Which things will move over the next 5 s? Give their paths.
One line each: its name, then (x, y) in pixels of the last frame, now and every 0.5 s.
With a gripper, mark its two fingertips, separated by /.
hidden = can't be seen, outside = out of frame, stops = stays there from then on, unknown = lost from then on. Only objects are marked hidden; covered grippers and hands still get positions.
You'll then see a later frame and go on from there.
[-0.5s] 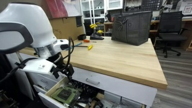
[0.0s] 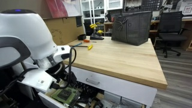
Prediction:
gripper: (73, 85)/(60, 82) (75, 83)/(69, 82) (80, 79)/(79, 79) (86, 78)/(86, 78) (92, 76)/(91, 76) (91, 80)/(91, 80) (88, 83)/(88, 83) (91, 80)/(91, 80) (93, 80)/(93, 80) stops

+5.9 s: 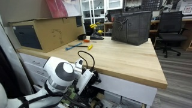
gripper: (100, 80)/(100, 80) (100, 80)/(100, 80) (99, 80)/(99, 80) (96, 79)/(96, 79) (96, 79)/(96, 79) (96, 79)/(96, 79) (97, 79)/(97, 79) (97, 79)/(97, 79) (97, 79)/(97, 79) (90, 68)/(82, 70) (67, 67)/(52, 69)

